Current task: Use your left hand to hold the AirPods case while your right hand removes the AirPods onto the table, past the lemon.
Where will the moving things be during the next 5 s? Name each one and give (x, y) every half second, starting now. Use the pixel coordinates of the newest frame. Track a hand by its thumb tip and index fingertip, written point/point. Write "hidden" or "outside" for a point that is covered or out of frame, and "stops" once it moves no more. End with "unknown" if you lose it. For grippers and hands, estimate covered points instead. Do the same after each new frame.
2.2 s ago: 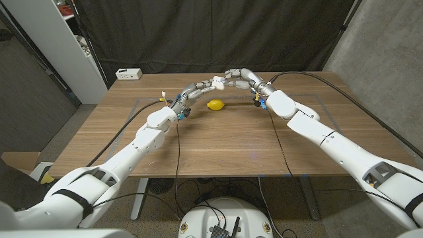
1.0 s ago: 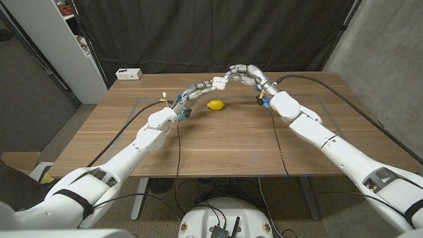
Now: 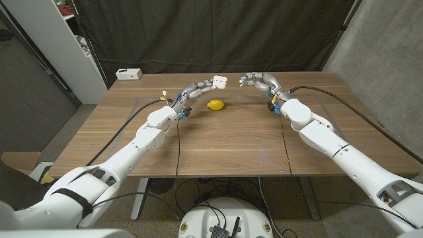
white AirPod earbud: (243, 83) (245, 91) (248, 99) (249, 107) (249, 114) (248, 116) stops
right robot hand: (244, 82)/(241, 79) (247, 90)/(244, 87) (249, 97)/(246, 95) (249, 106)/(247, 103) (249, 113)/(247, 110) (249, 115)/(247, 113) (249, 116)/(247, 114) (252, 114)/(249, 109) (254, 106)/(250, 99) (253, 94)/(249, 86) (248, 84)/(244, 76)

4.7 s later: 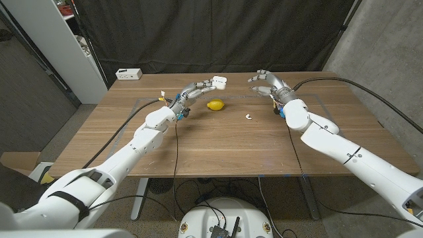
right robot hand: (252, 89)/(248, 81) (245, 83)/(241, 75) (234, 83)/(232, 76) (227, 83)/(225, 77) (221, 84)/(219, 77) (219, 84)/(216, 79) (217, 85)/(215, 80) stops

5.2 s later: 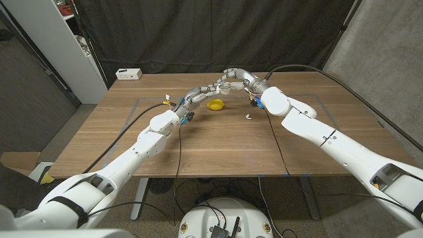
white AirPod earbud: (221, 85) (221, 85) (221, 85) (221, 85) (221, 85) (222, 86) (221, 86) (221, 86) (221, 85) (223, 82) (229, 78)
right robot hand: (220, 86)/(218, 82) (221, 86)/(221, 81) (222, 86)/(222, 82) (222, 86)/(223, 82) (222, 87)/(223, 82) (223, 87)/(224, 83) (222, 87)/(223, 83) (222, 87)/(223, 83) (222, 86)/(223, 82) (223, 84)/(224, 80) (230, 80)/(231, 75)

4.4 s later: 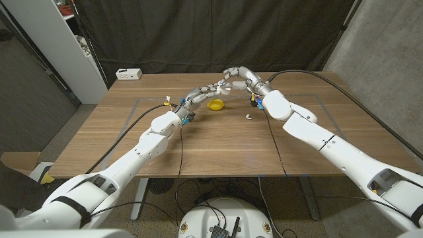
white AirPod earbud: (221, 83) (228, 79) (234, 75) (243, 76) (243, 83) (239, 91) (236, 99) (235, 105) (235, 111) (236, 114) (237, 114)
right robot hand: (222, 85)/(223, 81) (229, 81)/(230, 76) (235, 76)/(237, 71) (245, 77)/(244, 73) (245, 83)/(244, 79) (242, 91)/(241, 88) (239, 99)/(237, 96) (237, 105)/(236, 102) (237, 111)/(235, 108) (237, 114)/(235, 110) (239, 114)/(237, 109)

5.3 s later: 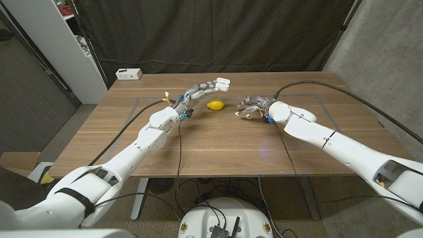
right robot hand: (240, 114)/(237, 108) (244, 107)/(242, 98) (240, 100)/(239, 91) (234, 95)/(234, 86) (229, 93)/(230, 84) (224, 92)/(226, 82) (222, 91)/(222, 82) (222, 92)/(220, 83) (222, 92)/(221, 84) (224, 91)/(223, 84) (229, 89)/(227, 83)

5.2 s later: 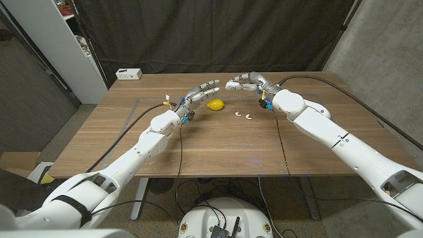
white AirPods case: (232, 86) (240, 92) (247, 98) (250, 103) (252, 109) stops
left robot hand: (219, 89)/(219, 81) (216, 85)/(216, 77) (212, 82)/(212, 72) (209, 79)/(209, 69) (205, 78)/(203, 68) (201, 78)/(200, 68) (200, 78)/(198, 69) (199, 79)/(198, 70) stops
right robot hand: (232, 88)/(229, 82) (240, 93)/(237, 88) (248, 99)/(244, 95) (251, 104)/(248, 100) (253, 109)/(251, 104) (254, 110)/(253, 106) (254, 109)/(253, 105) (253, 109)/(252, 105) (253, 108)/(251, 104) stops

